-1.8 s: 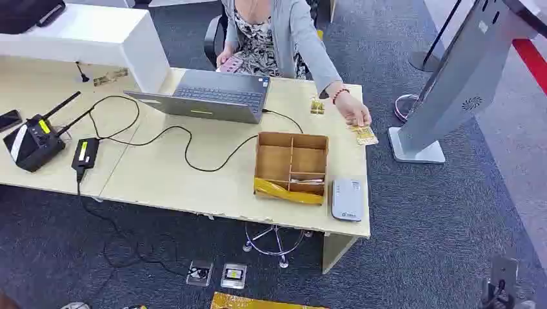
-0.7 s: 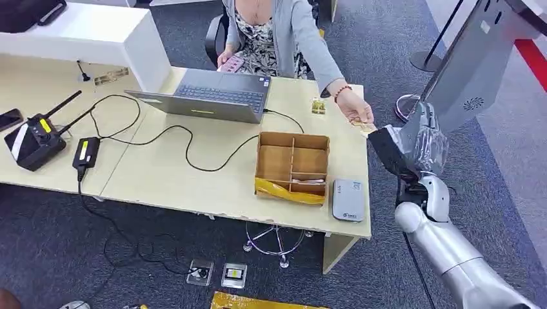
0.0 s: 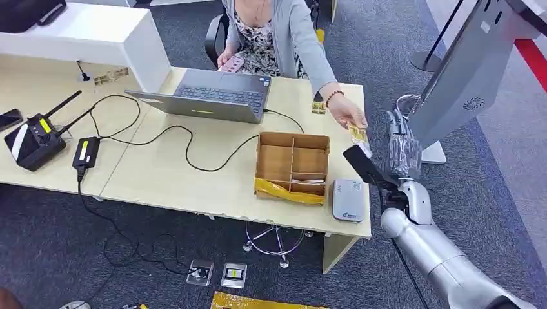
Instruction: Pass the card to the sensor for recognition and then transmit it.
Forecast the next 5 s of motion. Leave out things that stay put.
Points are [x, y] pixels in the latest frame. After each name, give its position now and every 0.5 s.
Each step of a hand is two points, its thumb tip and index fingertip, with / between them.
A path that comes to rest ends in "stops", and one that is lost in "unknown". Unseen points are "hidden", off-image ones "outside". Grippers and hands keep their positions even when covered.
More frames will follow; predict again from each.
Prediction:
yellow card: [359, 136] [368, 140] [377, 144] [386, 149] [389, 160] [383, 171] [373, 180] [369, 189] [369, 182] [368, 162] [367, 141]
right robot hand: [369, 152]/[391, 112] [374, 153]/[390, 121] [379, 153]/[390, 131] [384, 154]/[390, 140] [386, 164]/[389, 152] [381, 175]/[382, 164] [371, 185]/[371, 172] [367, 193]/[367, 181] [367, 185]/[367, 173] [366, 165]/[365, 153] [364, 146]/[364, 133]
human hand on the right: [358, 126]/[363, 129] [364, 132]/[367, 135] [369, 138]/[370, 141] [375, 143]/[373, 147] [288, 71]/[287, 77] [251, 60]/[247, 68] [236, 57]/[230, 66] stops

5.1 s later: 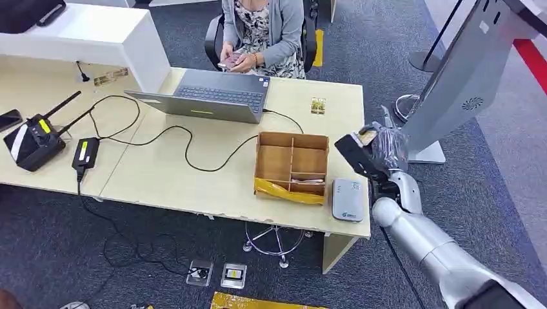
yellow card: [367, 137] [350, 121] [342, 126] [338, 129] [333, 129] [327, 126] [314, 116] [304, 108] stops
right robot hand: [364, 142]/[363, 129] [347, 126]/[344, 114] [340, 131]/[338, 119] [336, 134]/[333, 122] [332, 136]/[331, 121] [330, 139]/[336, 114] [336, 140]/[352, 114] [342, 146]/[365, 117] [340, 175]/[368, 135] [330, 203]/[349, 161] [311, 213]/[325, 169]
human hand on the right: [236, 60]/[231, 69] [244, 55]/[241, 67] [311, 73]/[313, 88] [332, 115]/[342, 118] [315, 118]/[323, 125] [314, 111]/[319, 119] [305, 99]/[310, 106] [290, 84]/[292, 90] [255, 62]/[252, 71] [239, 60]/[236, 70] [239, 60]/[235, 69]

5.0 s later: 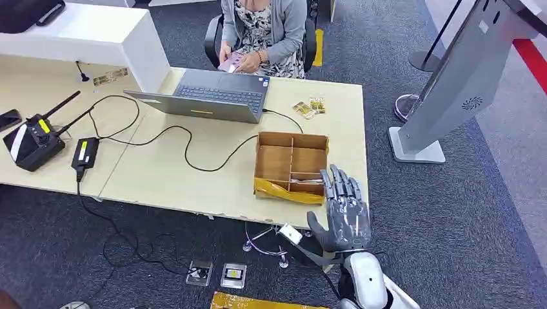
yellow card: [304, 181] [304, 181] [304, 181] [304, 181] [304, 181] [304, 181] [304, 181] [304, 182] [305, 183] [308, 173] [318, 142]
right robot hand: [309, 213]/[323, 170] [302, 210]/[315, 168] [300, 207]/[311, 165] [302, 203]/[311, 162] [302, 199]/[308, 158] [300, 200]/[305, 161] [301, 198]/[306, 161] [308, 188]/[308, 177] [306, 188]/[307, 177] [310, 176]/[313, 161] [320, 147]/[321, 132]

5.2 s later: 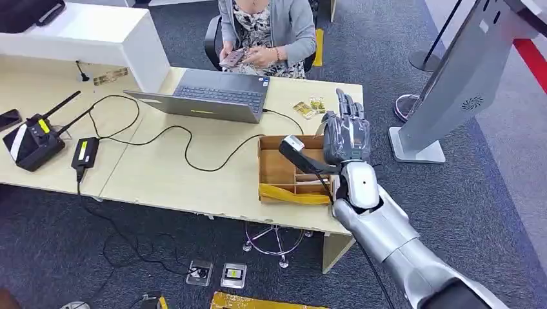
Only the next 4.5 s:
yellow card: [322, 128] [318, 133] [310, 120] [301, 105] [296, 99] stops
right robot hand: [325, 133]/[326, 118] [321, 138]/[323, 122] [324, 134]/[335, 115] [327, 129]/[349, 108] outside outside outside outside outside outside
human hand on the right: [248, 52]/[243, 61] [311, 120]/[320, 120] [309, 111]/[316, 114] [302, 97]/[307, 104] [287, 85]/[290, 93] [267, 73]/[267, 82] [246, 62]/[244, 71] [237, 57]/[234, 66] stops

